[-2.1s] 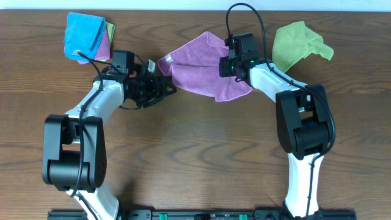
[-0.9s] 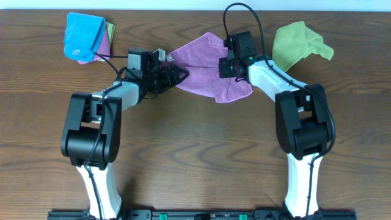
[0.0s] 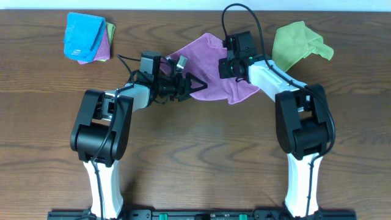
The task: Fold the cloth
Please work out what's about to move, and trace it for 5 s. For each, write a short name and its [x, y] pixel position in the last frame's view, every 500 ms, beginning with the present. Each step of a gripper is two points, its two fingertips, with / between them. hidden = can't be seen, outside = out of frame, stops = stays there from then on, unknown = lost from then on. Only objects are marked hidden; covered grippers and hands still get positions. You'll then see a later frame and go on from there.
purple cloth: [210, 70] [211, 73] [218, 78] stops
robot's left gripper: [201, 91]/[207, 86] [205, 98]/[207, 93] [201, 112]/[205, 105] [195, 122]/[202, 118] [194, 106]/[206, 107] [201, 123]/[214, 125] [202, 125]/[222, 128] [204, 128]/[225, 130] [204, 128]/[225, 131] [203, 126]/[223, 128] [193, 117]/[212, 116]
robot's right gripper: [225, 68]/[225, 68] [225, 68]/[225, 68] [243, 59]/[243, 59] [272, 35]/[272, 35] [305, 51]/[305, 51] [275, 93]/[287, 93] [270, 80]/[281, 82] [265, 76]/[275, 79] [265, 81]/[274, 83] [269, 83]/[269, 83] [259, 87]/[259, 87]

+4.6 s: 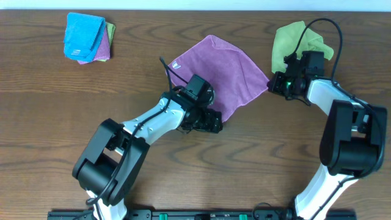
purple cloth: [218, 79] [216, 79] [214, 79] [214, 79] [213, 80] [210, 83] [211, 85] [213, 85] [214, 86] [214, 86] [210, 89]
robot's left gripper: [202, 125]/[222, 128] [195, 119]/[213, 117] [206, 126]/[220, 126] [212, 129]/[222, 128] [206, 125]/[206, 125] [182, 121]/[182, 121] [183, 119]/[183, 119] [195, 115]/[195, 115] [205, 113]/[205, 114] [201, 116]/[202, 116] [183, 123]/[183, 123]
robot's right gripper: [268, 84]/[268, 84] [257, 87]/[257, 87] [257, 87]/[257, 87] [257, 87]/[257, 87] [258, 90]/[258, 90] [250, 99]/[250, 99] [259, 100]/[265, 101] [271, 100]/[271, 100] [268, 90]/[268, 90] [267, 92]/[267, 92] [280, 90]/[280, 90]

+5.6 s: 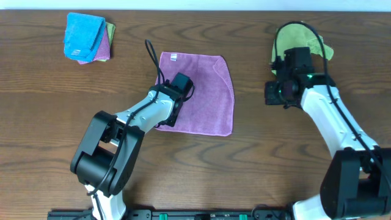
purple cloth: [196, 94] [196, 95] [197, 95] [197, 95] [197, 95] [198, 95] [199, 94] [204, 93] [205, 92] stops
robot's left gripper: [157, 116]/[157, 117] [162, 120]/[162, 120] [165, 120]/[165, 121] [166, 120]/[167, 120] stops
robot's right gripper: [270, 94]/[270, 94] [237, 67]/[237, 67] [213, 59]/[213, 59] [209, 65]/[209, 65] [210, 71]/[210, 71] [217, 72]/[217, 72] [218, 71]/[218, 71] [224, 69]/[224, 69] [227, 64]/[227, 64] [232, 68]/[232, 68] [242, 67]/[242, 67]

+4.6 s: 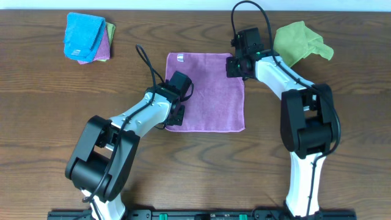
purple cloth: [205, 92] [207, 93] [206, 94] [206, 94] [206, 94] [207, 93] [209, 93] [211, 93] [213, 94] [212, 96] [211, 97]
robot's right gripper: [234, 68]/[234, 68] [244, 67]/[244, 67] [239, 59]/[239, 59] [218, 62]/[218, 62] [221, 70]/[221, 70] [228, 69]/[228, 69] [230, 68]/[230, 68] [244, 68]/[244, 68] [259, 68]/[259, 68] [266, 51]/[266, 51] [277, 80]/[279, 79]

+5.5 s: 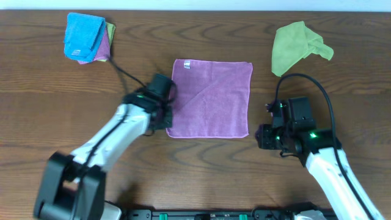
purple cloth: [210, 99] [210, 99] [210, 99] [210, 99] [211, 92] [211, 83] [211, 68] stops
robot's left gripper: [159, 121]/[160, 121] [152, 126]/[160, 123] [154, 130]/[165, 123] [167, 130]/[175, 123] [175, 132]/[175, 131] [175, 88]/[175, 88] [176, 47]/[176, 47] [179, 51]/[180, 51] [178, 60]/[179, 60] [167, 69]/[183, 63] [182, 41]/[182, 41]
robot's right gripper: [255, 135]/[267, 135] [248, 134]/[257, 136] [243, 135]/[250, 138] [239, 129]/[247, 132] [245, 132]/[245, 132] [248, 95]/[248, 95] [248, 58]/[248, 58] [254, 68]/[254, 68] [253, 74]/[253, 74] [246, 74]/[259, 79] [255, 63]/[255, 63]

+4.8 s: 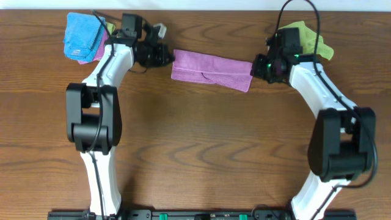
purple cloth: [212, 70] [213, 71] [213, 71] [213, 71] [213, 71] [209, 72] [201, 74] [195, 75] stops
robot's left gripper: [174, 56]/[174, 56] [184, 44]/[184, 44] [184, 58]/[184, 58] [179, 64]/[180, 64] [178, 65]/[179, 65] [174, 73]/[174, 73] [160, 75]/[161, 75] stops
robot's right gripper: [254, 68]/[254, 68] [243, 64]/[267, 71] [256, 65]/[256, 65] [258, 61]/[258, 61] [260, 61]/[260, 61] [260, 61]/[260, 61] [261, 64]/[261, 64] [235, 67]/[246, 70] [229, 77]/[239, 85] [220, 72]/[227, 80] [226, 77]/[226, 77]

